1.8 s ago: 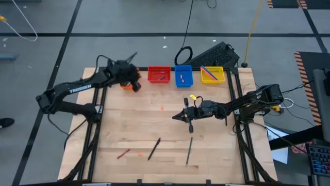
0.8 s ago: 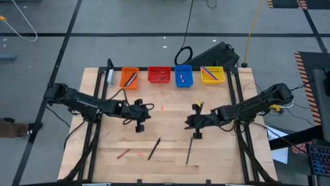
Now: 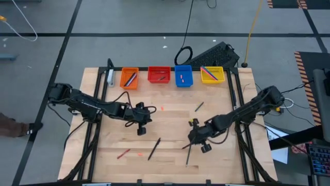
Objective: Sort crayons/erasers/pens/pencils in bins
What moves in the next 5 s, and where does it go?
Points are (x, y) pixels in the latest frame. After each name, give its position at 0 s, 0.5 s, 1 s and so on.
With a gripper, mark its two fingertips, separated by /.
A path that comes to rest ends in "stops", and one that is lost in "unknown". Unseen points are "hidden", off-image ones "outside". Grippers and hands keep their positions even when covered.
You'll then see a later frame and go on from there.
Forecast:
green pencil: (189, 151) (189, 150) (186, 144) (184, 133) (195, 106) (205, 81) (209, 72) stops
robot's left gripper: (152, 120)/(152, 121) (152, 120)/(152, 121) (152, 120)/(152, 121) (150, 120)/(150, 120) (149, 118)/(149, 119) (148, 120)/(148, 121) (149, 121)/(149, 121) (148, 121)/(149, 122) (149, 119)/(149, 120) (157, 112)/(157, 113) (161, 104)/(162, 110)
robot's right gripper: (192, 140)/(192, 139) (193, 144)/(191, 141) (193, 140)/(193, 139) (191, 132)/(191, 131) (202, 105)/(202, 104) (213, 77)/(213, 76) (218, 75)/(219, 74) (218, 77)/(219, 75) (216, 70)/(220, 66) (197, 92)/(197, 91) (189, 101)/(189, 101)

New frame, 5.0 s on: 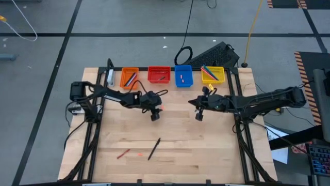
pink eraser: (162, 108) (162, 108) hidden hidden hidden hidden hidden (180, 83) stops
robot's left gripper: (161, 104)/(162, 110) (162, 107)/(163, 110) (162, 108)/(162, 108) (174, 88)/(174, 88) (186, 76)/(186, 76) (186, 78)/(187, 78) (187, 77)/(189, 80) (179, 86)/(180, 86) (164, 103)/(164, 103) (154, 105)/(154, 105) (153, 107)/(153, 107)
robot's right gripper: (189, 101)/(189, 101) (188, 102)/(188, 102) (188, 102)/(188, 102) (189, 105)/(189, 105) (189, 107)/(189, 107) (189, 107)/(189, 107) (189, 107)/(189, 107) (194, 108)/(194, 108) (198, 109)/(198, 109) (199, 108)/(198, 105) (200, 108)/(199, 106)

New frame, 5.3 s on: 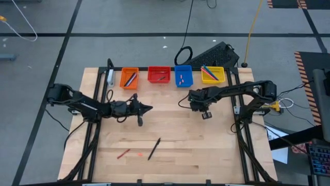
green crayon: hidden hidden hidden (170, 88) (166, 80) (162, 72) (162, 74) stops
robot's left gripper: (153, 107)/(153, 108) (147, 107)/(147, 107) (145, 106)/(145, 106) (145, 105)/(145, 105) (145, 105)/(145, 105) (145, 104)/(145, 105) (145, 105)/(145, 105) (145, 105)/(145, 105) (146, 107)/(146, 107) (148, 128)/(148, 128) (140, 151)/(139, 155)
robot's right gripper: (200, 108)/(199, 107) (197, 108)/(197, 108) (184, 105)/(184, 104) (167, 81)/(167, 80) (163, 71)/(163, 70) (163, 72)/(163, 71) (162, 74)/(163, 73) (163, 74)/(164, 72) (165, 82)/(165, 82) (175, 108)/(175, 108) (176, 112)/(176, 112)

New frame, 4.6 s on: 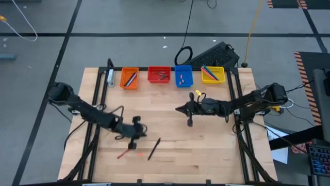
orange eraser: (140, 154) (140, 154) (140, 153) (147, 138) (160, 120) (165, 116) (166, 115) (166, 113) (177, 89) (185, 75) (185, 77)
robot's left gripper: (147, 135)/(147, 135) (140, 152)/(139, 157) (140, 153)/(140, 155) (150, 135)/(150, 136) (163, 119)/(163, 119) (166, 117)/(166, 117) (167, 117)/(167, 117) (161, 111)/(162, 115) (152, 115)/(153, 121) (148, 120)/(149, 124) (146, 119)/(147, 124)
robot's right gripper: (176, 109)/(176, 109) (176, 112)/(176, 112) (176, 112)/(176, 112) (175, 114)/(175, 114) (174, 120)/(174, 117) (168, 119)/(168, 116) (167, 117)/(167, 116) (167, 115)/(167, 115) (178, 85)/(178, 85) (186, 74)/(186, 74) (185, 76)/(186, 75)

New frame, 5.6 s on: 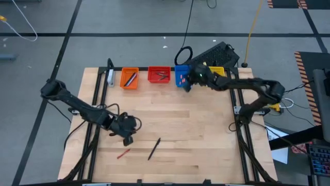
red crayon: (123, 153) (123, 153) hidden hidden hidden (125, 153) (132, 147) (147, 130) (156, 98) (158, 77) hidden
robot's left gripper: (136, 130)/(137, 132) (121, 148)/(122, 148) (118, 154)/(121, 158) (118, 153)/(121, 156) (119, 157)/(120, 158) (120, 158)/(120, 158) (127, 151)/(128, 151) (147, 132)/(147, 133) (157, 103)/(158, 103) (152, 75)/(153, 75) (157, 73)/(157, 73)
robot's right gripper: (183, 76)/(183, 75) (181, 94)/(181, 93) (181, 95)/(181, 95) (181, 96)/(181, 96) (181, 96)/(181, 96) (181, 96)/(181, 96) (180, 97)/(180, 97) (173, 110)/(173, 110) (173, 112)/(173, 112) (174, 110)/(174, 110) (174, 109)/(174, 109)

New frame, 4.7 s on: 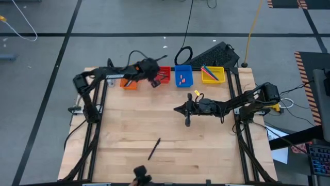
black pen: (154, 149) (154, 149) (154, 149) (154, 149) (154, 149) (154, 149) hidden (154, 149) (154, 149) (154, 149) (151, 140)
robot's left gripper: (155, 72)/(155, 73) (157, 74)/(157, 74) (157, 74)/(158, 76) (158, 77)/(158, 77) (159, 107)/(159, 108) (154, 124)/(154, 124) (159, 142)/(159, 142) (155, 146)/(157, 148) (153, 145)/(157, 148) (150, 149)/(153, 152) (148, 146)/(149, 146)
robot's right gripper: (174, 109)/(174, 109) (174, 109)/(174, 109) (174, 109)/(174, 109) (179, 108)/(179, 108) (185, 106)/(185, 106) (185, 110)/(185, 110) (186, 120)/(186, 120) (187, 126)/(187, 126) (188, 128)/(188, 128) stops

